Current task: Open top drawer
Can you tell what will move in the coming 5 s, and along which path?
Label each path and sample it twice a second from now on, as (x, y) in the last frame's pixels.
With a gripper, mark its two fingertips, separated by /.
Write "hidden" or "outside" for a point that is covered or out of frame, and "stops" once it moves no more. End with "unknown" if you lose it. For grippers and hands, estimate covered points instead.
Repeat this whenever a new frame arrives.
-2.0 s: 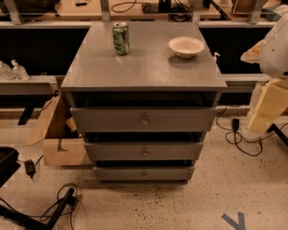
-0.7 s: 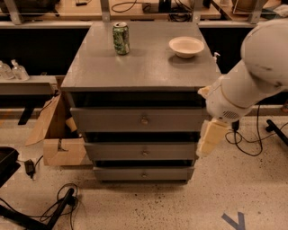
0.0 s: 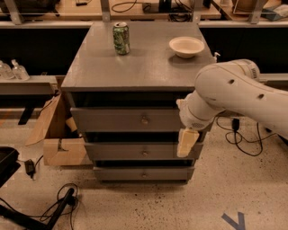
yellow-fingered robot gripper: (181, 156)/(177, 102) (181, 154)/(179, 103) (180, 152)/(179, 102) (179, 148)/(177, 100) (180, 142)/(177, 97) (181, 143)/(178, 98) (180, 142)/(178, 99) (179, 141)/(178, 100) (177, 141)/(177, 101) (179, 135)/(180, 113) (181, 128)/(181, 123)

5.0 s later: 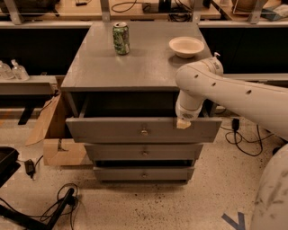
gray top drawer: (144, 119) (144, 121) (144, 124) (144, 126) (144, 128) (144, 130) (144, 132) stops
yellow-fingered robot gripper: (181, 128)/(181, 123) (182, 132)/(182, 127) (183, 137)/(183, 132) (184, 139)/(183, 135) (185, 144)/(184, 139) (185, 148)/(185, 143) (185, 150)/(185, 146) (185, 155)/(184, 145) (183, 160)/(182, 137) (183, 171)/(181, 127) (184, 169)/(181, 118)

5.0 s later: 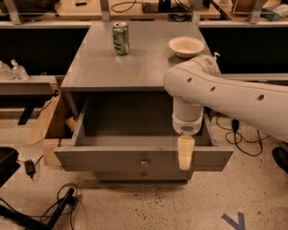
gray top drawer: (144, 133) (144, 133) (144, 133) (144, 133) (144, 133) (144, 135) (144, 137) (144, 141) (144, 142) (144, 149) (144, 153)
yellow-fingered robot gripper: (184, 169)/(181, 118) (186, 145)/(184, 120) (185, 138)/(183, 125) (182, 138)/(181, 129) (180, 138)/(179, 134) (180, 148)/(179, 144) (180, 152)/(180, 149) (183, 159)/(183, 155) (188, 166)/(187, 162) (192, 174)/(191, 170) (196, 181)/(194, 177)

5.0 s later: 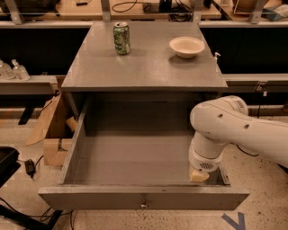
gray top drawer: (144, 153) (144, 155) (144, 156) (144, 157) (144, 158) stops
yellow-fingered robot gripper: (196, 181)/(194, 177) (198, 186)/(196, 182) (199, 190)/(196, 180) (199, 192)/(194, 175) (200, 190)/(195, 169) (201, 185)/(196, 164) (203, 180)/(198, 159) (215, 139)/(212, 131) (235, 114)/(232, 108) (255, 102)/(251, 95) (270, 102)/(265, 94)

